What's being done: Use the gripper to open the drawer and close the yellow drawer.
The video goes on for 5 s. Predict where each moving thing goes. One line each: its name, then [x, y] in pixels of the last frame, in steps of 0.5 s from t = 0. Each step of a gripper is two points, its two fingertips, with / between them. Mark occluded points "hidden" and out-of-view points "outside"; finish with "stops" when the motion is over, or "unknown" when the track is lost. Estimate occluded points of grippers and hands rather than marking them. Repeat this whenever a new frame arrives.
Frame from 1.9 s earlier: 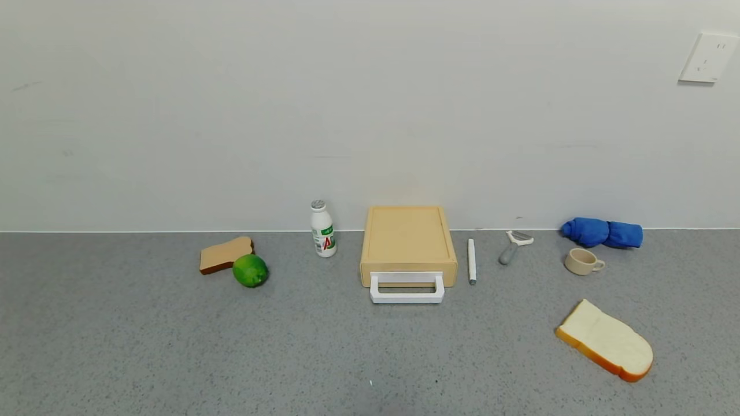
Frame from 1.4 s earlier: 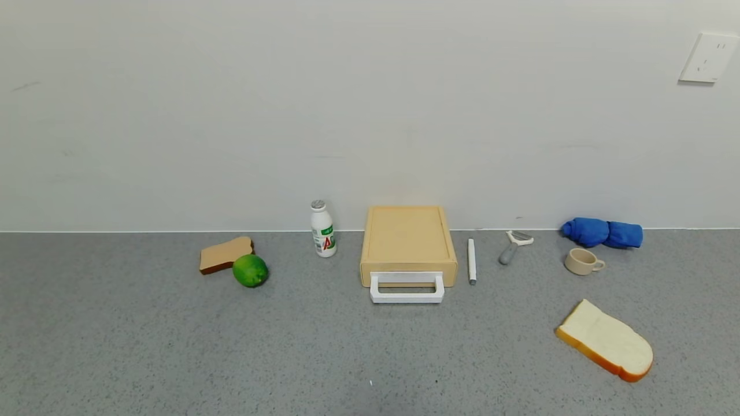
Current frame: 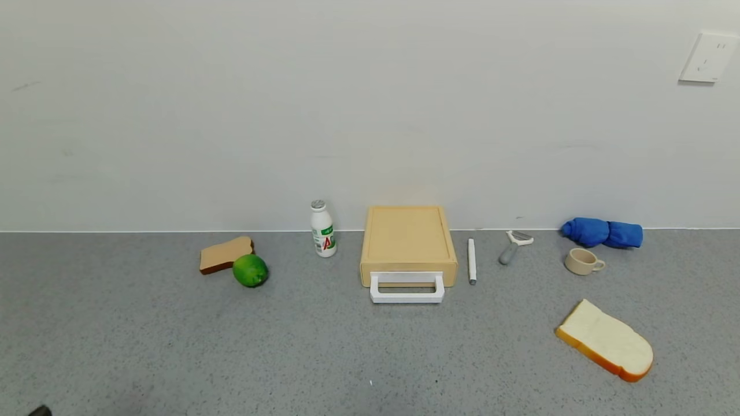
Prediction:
yellow drawer with white handle: [408, 254] [408, 254] [408, 254] [408, 254] [408, 254] [408, 254] [408, 254] [408, 254] [409, 258] [410, 267] [411, 278]
robot's left gripper: outside/[65, 411] [87, 270]/[166, 269] [227, 251]/[292, 251] [318, 273]/[376, 276] [348, 289]/[399, 288] [353, 290]/[401, 290] [355, 290]/[402, 289] [356, 291]/[403, 291] [357, 300]/[404, 300] [358, 314]/[407, 314] [358, 331]/[409, 332]

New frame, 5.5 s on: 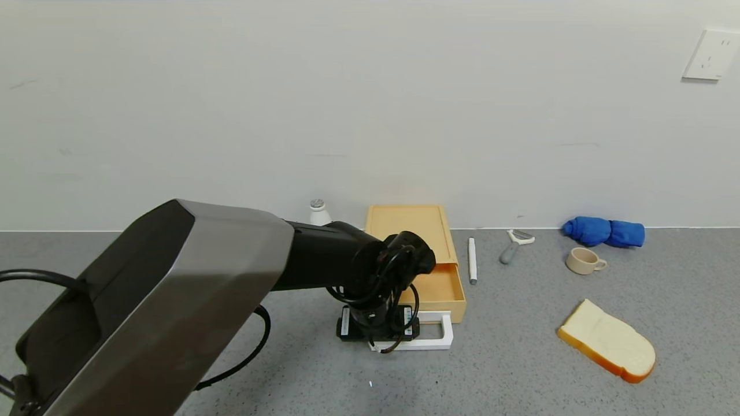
yellow drawer with white handle: [412, 288] [413, 301] [414, 311] [415, 320] stops
robot's left gripper: [354, 346]/[408, 348] [350, 363]/[407, 364] [349, 377]/[408, 378] [349, 377]/[410, 377] [338, 352]/[406, 356] [328, 327]/[395, 345] [339, 283]/[392, 302] [335, 284]/[388, 302] [324, 307]/[384, 322] [324, 341]/[395, 343] [355, 359]/[425, 361]

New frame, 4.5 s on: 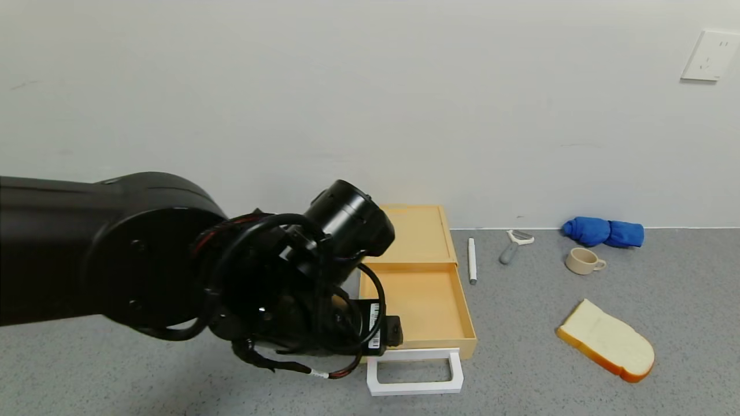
yellow drawer with white handle: [415, 320] [415, 320] [415, 320] [415, 320] [415, 320] [415, 319] [414, 317] [413, 312] [410, 296] [409, 281] [408, 265]
robot's left gripper: [325, 342]/[397, 344] [356, 361]/[426, 363] [372, 376]/[440, 376] [374, 370]/[438, 367] [372, 366]/[434, 361] [372, 371]/[433, 368] [371, 362]/[431, 360] [370, 344]/[427, 342] [367, 328]/[422, 328] [363, 302]/[414, 302] [363, 282]/[410, 283]

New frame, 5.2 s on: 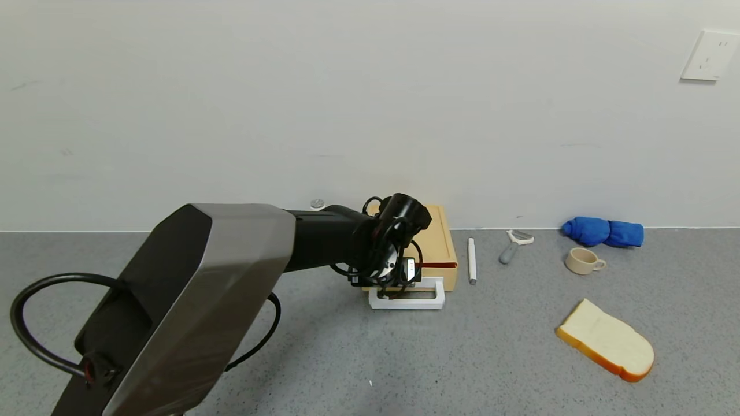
robot's left gripper: [362, 277]/[408, 278] [356, 273]/[403, 275] [331, 229]/[386, 232] [259, 168]/[326, 172] [117, 146]/[183, 156] outside outside outside outside outside outside

